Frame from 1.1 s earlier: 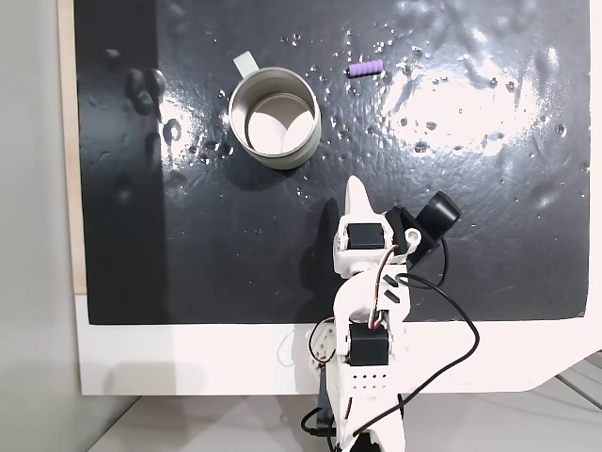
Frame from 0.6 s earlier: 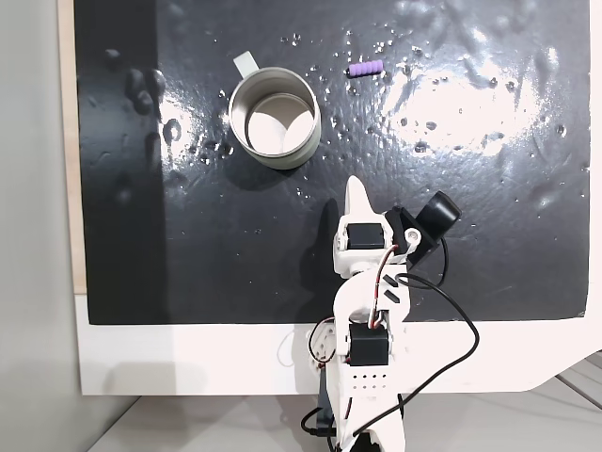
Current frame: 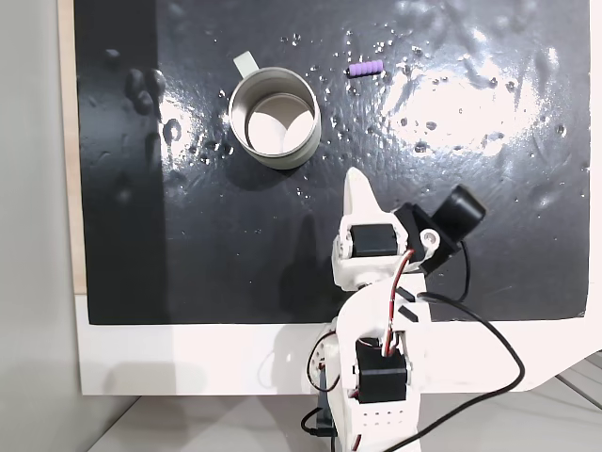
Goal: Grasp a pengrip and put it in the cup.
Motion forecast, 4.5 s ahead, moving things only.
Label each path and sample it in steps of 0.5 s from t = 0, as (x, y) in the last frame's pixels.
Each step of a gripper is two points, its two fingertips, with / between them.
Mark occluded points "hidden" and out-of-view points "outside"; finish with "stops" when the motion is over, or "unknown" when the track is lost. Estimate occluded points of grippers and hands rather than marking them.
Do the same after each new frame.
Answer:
gripper: (357, 169)/(357, 169) (382, 119)/(388, 99) (399, 70)/(405, 29) (384, 68)/(385, 32) (378, 71)/(378, 39) (366, 81)/(365, 63) (366, 78)/(366, 76) (394, 28)/(395, 25) (314, 72)/(314, 69) (273, 116)/(272, 114)

